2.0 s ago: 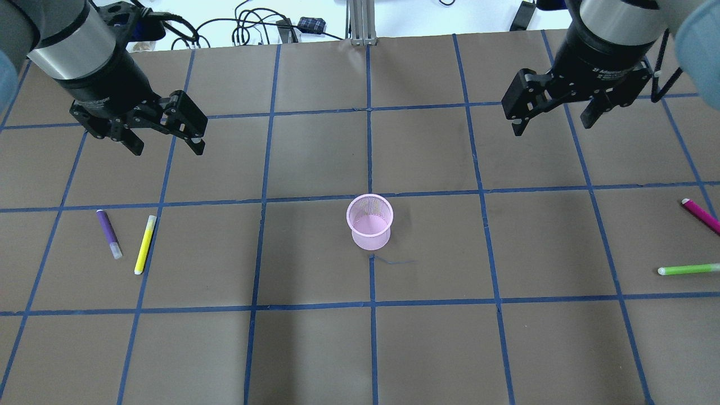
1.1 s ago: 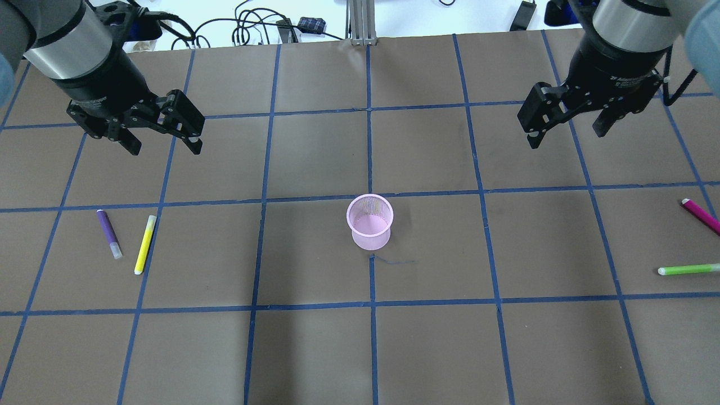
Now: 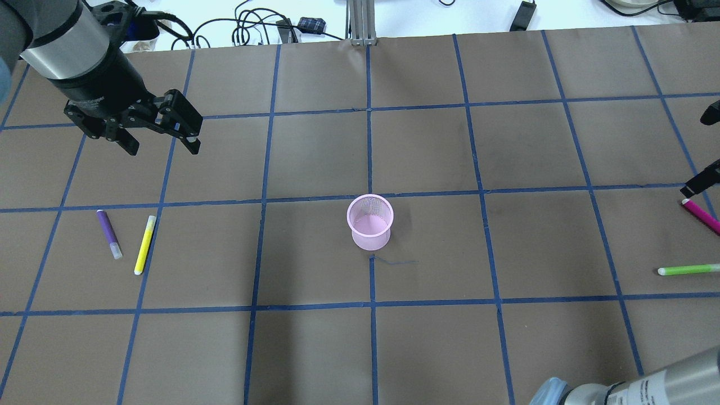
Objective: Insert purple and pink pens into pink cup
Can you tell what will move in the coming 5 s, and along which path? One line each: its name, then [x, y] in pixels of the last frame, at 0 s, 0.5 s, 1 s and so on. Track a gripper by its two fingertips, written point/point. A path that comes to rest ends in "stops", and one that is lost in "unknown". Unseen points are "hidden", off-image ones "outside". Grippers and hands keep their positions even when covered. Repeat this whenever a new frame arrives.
pink pen: [705, 219] [705, 219] [705, 219] [706, 219] [716, 213] [701, 179] [594, 155] [470, 160] [390, 176] [373, 185] [371, 201]
purple pen: [109, 234] [109, 234] [109, 234] [109, 234] [109, 234] [109, 234] [109, 234] [110, 234] [113, 233] [106, 221] [112, 160]
robot's left gripper: [140, 151]/[196, 150] [140, 151]/[196, 150] [148, 163]/[200, 161] [147, 162]/[200, 160] [124, 161]/[177, 155] [60, 171]/[108, 154] [58, 193]/[97, 173] [80, 215]/[112, 197] [101, 217]/[111, 211] [98, 207]/[104, 203] [88, 138]/[96, 135]
robot's right gripper: [686, 190]/[719, 171] [686, 209]/[709, 185] [685, 212]/[702, 191] [685, 210]/[695, 198] [696, 204]/[700, 199] [681, 165]/[687, 160] [570, 124]/[578, 121] [445, 133]/[453, 130] [371, 145]/[379, 143] [358, 149]/[367, 147] [359, 163]/[368, 161]

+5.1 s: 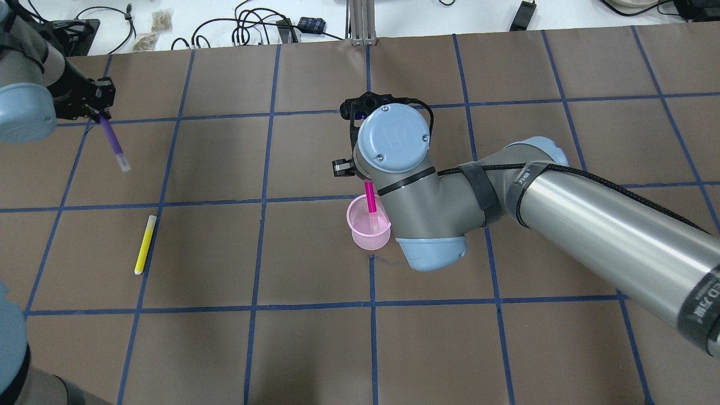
purple pen: [114, 143] [190, 107] [255, 106] [313, 127] [348, 155] hidden hidden hidden hidden hidden hidden
robot's left gripper: [99, 121]/[107, 118] [170, 78]/[178, 75] [233, 76]/[240, 72] [289, 102]/[296, 97] [327, 140]/[334, 134] [341, 160]/[348, 155] [337, 175]/[343, 170] [337, 183]/[349, 174] [330, 193]/[367, 166] [339, 189]/[377, 162] [308, 145]/[356, 131]
robot's right gripper: [361, 168]/[369, 167] [359, 171]/[378, 169] [362, 147]/[407, 143] [440, 117]/[489, 112] [483, 110]/[536, 101] [498, 117]/[555, 105] [497, 121]/[555, 110] stops

